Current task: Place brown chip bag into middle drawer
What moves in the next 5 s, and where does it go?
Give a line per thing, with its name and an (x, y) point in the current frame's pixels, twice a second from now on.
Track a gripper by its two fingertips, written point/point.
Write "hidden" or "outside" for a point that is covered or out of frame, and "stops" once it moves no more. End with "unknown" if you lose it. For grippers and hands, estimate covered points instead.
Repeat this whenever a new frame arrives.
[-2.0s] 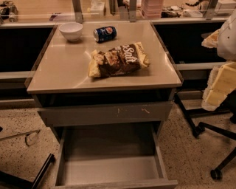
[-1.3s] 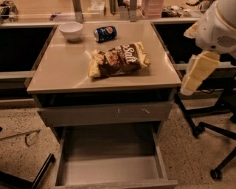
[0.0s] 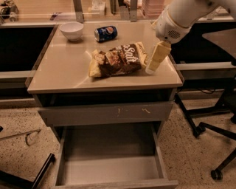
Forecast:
brown chip bag: (118, 61) (118, 61) (118, 61) (118, 61) (118, 62) (117, 60) (117, 58) (123, 66) (128, 79) (128, 88) (127, 97)
robot gripper with yellow fingers: (149, 72)/(152, 26) (138, 68)/(139, 29) (130, 68)/(131, 32) (125, 68)/(124, 38) (124, 64)/(123, 44) (122, 61)/(122, 48) (122, 57)/(121, 47) (127, 63)/(128, 53) (134, 79)/(134, 69) (133, 86)/(134, 75) (132, 93)/(133, 82)

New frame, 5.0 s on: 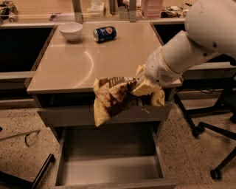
brown chip bag: (127, 97) (121, 126) (117, 131) (112, 138) (109, 141) (105, 144) (97, 149) (97, 147) (97, 148) (93, 150) (90, 152)
robot gripper with yellow fingers: (132, 93)/(133, 82) (127, 124)/(129, 113) (123, 130)/(125, 120) (119, 138)/(121, 128) (115, 142)/(118, 133) (111, 144)/(114, 136) (103, 150)/(105, 143) (103, 149)/(106, 142) (102, 149)/(105, 143) (99, 153)/(102, 146) (96, 156)/(99, 149)

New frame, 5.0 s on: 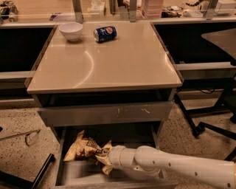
brown chip bag: (90, 152) (90, 151) (90, 151) (89, 151) (91, 151) (94, 151) stops
robot gripper with yellow fingers: (96, 156)/(99, 149) (95, 154)/(98, 148) (95, 154)/(98, 148) (95, 154)/(98, 148) (91, 161)/(102, 143) (90, 168)/(108, 139) (95, 168)/(115, 137) (106, 166)/(132, 135) (111, 159)/(142, 128) (115, 150)/(149, 119) (118, 145)/(154, 115)

